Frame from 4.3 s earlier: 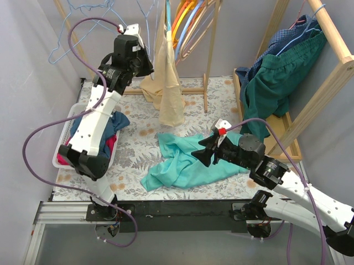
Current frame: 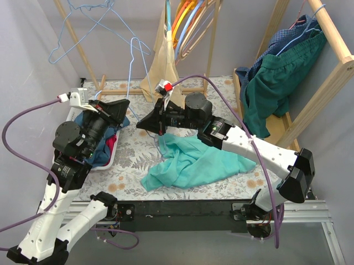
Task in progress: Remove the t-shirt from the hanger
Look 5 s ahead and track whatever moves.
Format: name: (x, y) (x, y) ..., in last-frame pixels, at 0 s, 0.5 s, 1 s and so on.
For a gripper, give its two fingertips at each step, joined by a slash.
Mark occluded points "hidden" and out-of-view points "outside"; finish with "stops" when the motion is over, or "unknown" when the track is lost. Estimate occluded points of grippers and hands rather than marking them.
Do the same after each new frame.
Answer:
light blue wire hanger: (134, 99) (141, 95) (147, 91) (153, 86) (159, 82) (165, 78) (171, 73) (178, 69) (184, 65) (190, 60) (196, 56)
robot's left gripper: (126, 99)/(128, 99) (127, 89)/(128, 89) (127, 89)/(128, 89) (126, 91)/(127, 91) (124, 92)/(125, 92) (125, 93)/(127, 93) (125, 96)/(126, 96) (122, 93)/(129, 93) (112, 102)/(132, 114) (97, 123)/(116, 141) (104, 121)/(123, 135)
robot's right gripper: (136, 125)/(136, 125) (143, 137)/(147, 127) (143, 148)/(149, 137) (141, 142)/(147, 133) (137, 148)/(145, 135) (132, 145)/(141, 132) (136, 138)/(138, 135) (139, 131)/(139, 131) (139, 132)/(139, 132) (165, 119)/(165, 119) (194, 109)/(194, 109)

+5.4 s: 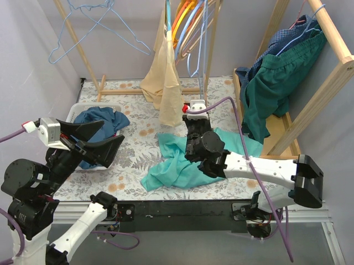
light blue wire hanger: (201, 52) (203, 52) (204, 51) (206, 50) (207, 49) (209, 48) (210, 48) (211, 47) (213, 46) (214, 45) (216, 44)
robot's left gripper: (104, 120)/(124, 133) (107, 120)/(126, 132) (107, 120)/(126, 132) (109, 119)/(128, 132) (135, 106)/(151, 112) (128, 96)/(146, 97) (132, 99)/(149, 94) (123, 101)/(138, 91) (118, 103)/(135, 93) (116, 107)/(134, 98) (115, 109)/(133, 101)
robot's right gripper: (203, 106)/(203, 106) (204, 98)/(204, 98) (194, 86)/(194, 86) (202, 88)/(202, 88) (201, 85)/(201, 85) (197, 87)/(197, 87) (203, 78)/(203, 78) (178, 70)/(178, 70) (179, 84)/(179, 84) (221, 81)/(221, 81) (226, 84)/(226, 84)

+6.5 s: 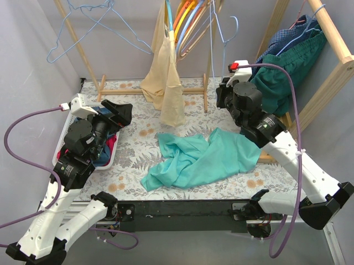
light blue wire hanger: (220, 42) (218, 32) (216, 21) (214, 11) (214, 10) (213, 12) (211, 19) (208, 35) (201, 52) (183, 47) (155, 35)
robot's left gripper: (113, 113)/(131, 104) (112, 114)/(131, 105) (112, 114)/(130, 105) (110, 115)/(128, 106) (108, 115)/(127, 107) (112, 115)/(131, 107) (115, 112)/(135, 107) (133, 86)/(154, 88) (152, 78)/(170, 85) (141, 98)/(157, 108) (134, 100)/(151, 105)
robot's right gripper: (218, 89)/(218, 89) (216, 74)/(216, 74) (211, 59)/(211, 59) (209, 52)/(209, 52) (212, 46)/(212, 46) (209, 55)/(209, 55) (206, 65)/(206, 65) (204, 85)/(204, 85) (217, 102)/(217, 102) (190, 93)/(190, 93) (154, 74)/(154, 74)

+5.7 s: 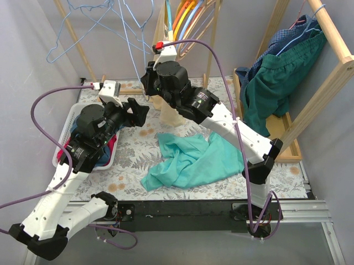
light blue wire hanger: (137, 38) (138, 38) (137, 43) (138, 41) (139, 42) (139, 39) (140, 42) (139, 45) (140, 44) (140, 45) (144, 39)
robot's left gripper: (131, 103)/(148, 106) (139, 104)/(156, 107) (136, 104)/(149, 104) (140, 105)/(141, 105) (130, 103)/(144, 104) (147, 111)/(164, 115) (145, 112)/(162, 116) (135, 109)/(147, 110) (137, 107)/(149, 108) (146, 108)/(147, 108) (137, 102)/(154, 105)
robot's right gripper: (143, 79)/(143, 79) (142, 79)/(142, 79) (143, 83)/(143, 83) (144, 82)/(144, 82) (145, 83)/(145, 83) (145, 79)/(145, 79) (145, 82)/(145, 82) (145, 84)/(145, 84) (146, 85)/(146, 85) (146, 86)/(146, 86) (148, 81)/(148, 81)

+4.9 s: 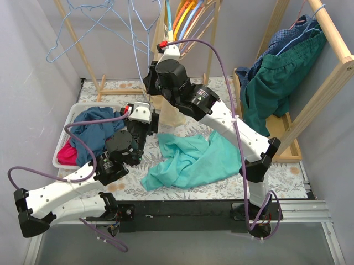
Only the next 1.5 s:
light blue wire hanger: (142, 39) (148, 41) (149, 40) (151, 43)
robot's left gripper: (138, 105)/(154, 108) (145, 96)/(158, 99) (153, 93)/(155, 93) (146, 96)/(147, 96)
robot's right gripper: (146, 80)/(146, 80) (150, 80)/(150, 80) (150, 78)/(150, 78) (145, 83)/(158, 82)

